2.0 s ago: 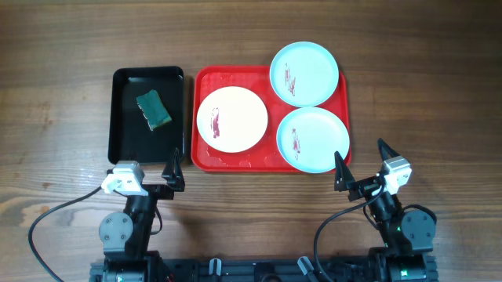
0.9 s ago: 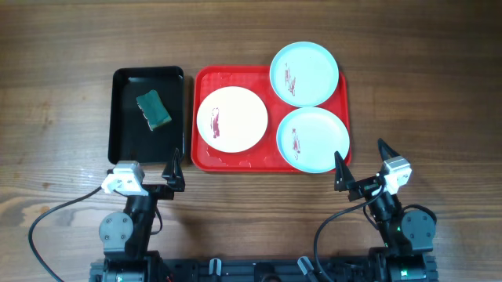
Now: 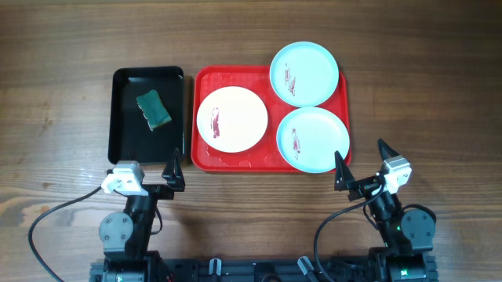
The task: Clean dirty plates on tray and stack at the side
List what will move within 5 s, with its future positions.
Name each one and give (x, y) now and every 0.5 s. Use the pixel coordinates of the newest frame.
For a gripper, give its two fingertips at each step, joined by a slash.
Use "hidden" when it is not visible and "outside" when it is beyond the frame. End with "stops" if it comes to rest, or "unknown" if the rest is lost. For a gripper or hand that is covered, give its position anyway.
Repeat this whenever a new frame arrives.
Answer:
robot's left gripper: (134, 150)/(173, 149) (130, 149)/(169, 146) (115, 132)/(158, 124) (118, 131)/(161, 116) (133, 127)/(172, 112) (109, 125)/(144, 104) (110, 124)/(144, 103) (109, 121)/(145, 98) (118, 121)/(150, 101) (131, 114)/(161, 94) (141, 116)/(167, 101)
robot's right gripper: (337, 152)/(377, 140) (337, 152)/(377, 137) (337, 133)/(377, 117) (324, 103)/(359, 93) (302, 65)/(330, 59) (260, 99)/(280, 98) (261, 111)/(273, 111) (262, 113)/(268, 114) (263, 113)/(263, 113) stops

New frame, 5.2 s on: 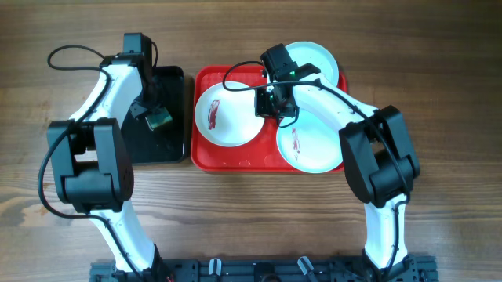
green sponge: (155, 111) (156, 113) (157, 114) (173, 92) (188, 101) (203, 109) (221, 110) (220, 116) (227, 111) (236, 103) (242, 116)
robot's left gripper: (146, 112)/(162, 104) (153, 113)/(158, 111) (155, 112)/(155, 112) (169, 87)/(169, 87) (188, 85)/(188, 85) (206, 105)/(206, 105) (220, 108)/(220, 108) (221, 114)/(221, 114) (204, 120)/(204, 120) (232, 97)/(232, 97) (241, 115)/(241, 115)

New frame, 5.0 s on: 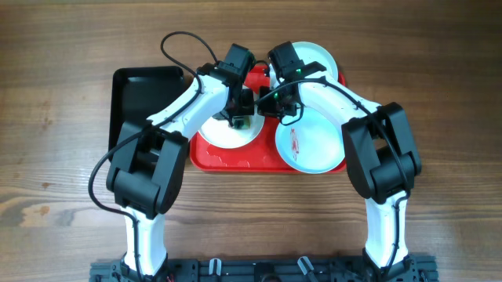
green sponge: (242, 116) (236, 122) (232, 123) (234, 115) (204, 121) (219, 108) (210, 90) (200, 79) stops
white plate: (230, 116) (227, 117) (225, 117) (225, 115) (224, 118) (224, 116) (237, 108) (257, 105) (271, 104) (267, 98) (263, 91)
robot's left gripper: (241, 115)/(241, 115) (231, 118)/(231, 118) (240, 122)/(240, 122) (228, 110)/(228, 110) (199, 120)/(199, 120) (224, 113)/(224, 113) (199, 76)/(199, 76) stops
robot's right gripper: (262, 112)/(262, 112) (258, 114)/(258, 114) (257, 115)/(257, 115) (257, 114)/(257, 114) (256, 114)/(256, 115) (256, 115)/(256, 115) (261, 116)/(261, 116) (299, 97)/(299, 97) (306, 99)/(306, 99) (291, 93)/(292, 93) (283, 87)/(283, 87)

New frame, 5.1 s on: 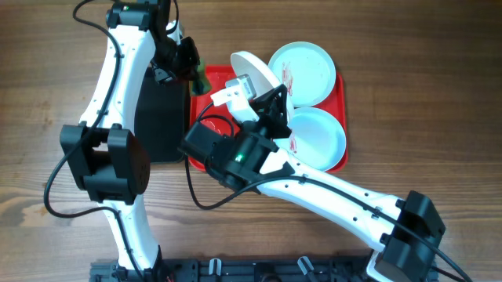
white plate: (262, 89) (258, 96) (277, 101) (351, 100) (410, 104) (404, 121) stops
light blue plate: (310, 140) (310, 140) (310, 140) (310, 140) (310, 140) (310, 140) (310, 140) (310, 140) (309, 140) (279, 146) (246, 141)
robot's right gripper: (283, 87)/(283, 87) (284, 95)/(284, 95) (316, 94)/(316, 94) (408, 95)/(409, 95) (439, 125)/(439, 126) (426, 132)/(436, 143) (360, 106)/(372, 112) (343, 139)/(351, 141) (346, 147)/(346, 147) (319, 149)/(319, 149) (275, 142)/(275, 142)

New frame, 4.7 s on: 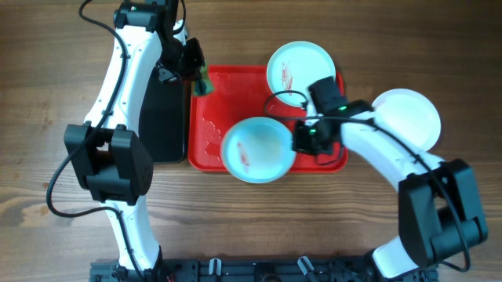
green sponge: (203, 81) (203, 81) (203, 81) (204, 81) (216, 92) (218, 118) (232, 128) (231, 130) (218, 112) (253, 113) (249, 115)
light blue plate: (259, 150) (237, 135) (237, 130) (235, 128) (241, 119) (238, 122) (238, 124) (235, 120) (235, 118) (237, 118) (235, 122)
robot's left gripper: (199, 77)/(199, 77) (199, 77)/(199, 77) (199, 77)/(200, 77) (200, 78)/(200, 78) (212, 86)/(212, 86) (219, 114)/(219, 114) (236, 127)/(236, 127) (227, 127)/(227, 127) (211, 106)/(211, 106) (257, 109)/(257, 109) (248, 112)/(248, 112)
robot's right gripper: (292, 147)/(293, 147) (274, 132)/(282, 135) (266, 125)/(278, 126) (270, 128)/(270, 128) (274, 127)/(274, 127) (270, 128)/(271, 128) stops

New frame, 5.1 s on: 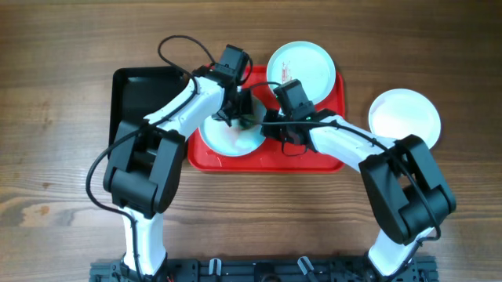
green sponge: (246, 115) (223, 126) (243, 129) (245, 121) (219, 122) (216, 127) (218, 114) (220, 102) (216, 92) (206, 89) (206, 89)
light blue plate: (234, 123) (231, 127) (233, 125) (233, 124) (231, 128) (231, 132) (232, 129) (233, 126) (233, 125) (249, 127) (279, 125)
robot's left gripper: (239, 113)/(239, 113) (208, 129)/(208, 129) (251, 131)/(251, 131) (233, 116)/(234, 116) (207, 123)/(207, 123) (231, 131)/(231, 131) (218, 112)/(218, 112) (217, 89)/(217, 89) (213, 88)/(213, 88) (203, 86)/(203, 86) (204, 85)/(204, 85)
robot's right gripper: (267, 128)/(268, 128) (266, 130)/(266, 130) (267, 129)/(267, 129) (267, 129)/(267, 129) (265, 129)/(265, 129) (265, 129)/(266, 130) (267, 128)/(267, 128) (263, 126)/(269, 127) (265, 128)/(265, 128) (286, 127)/(286, 127) (324, 121)/(324, 121)

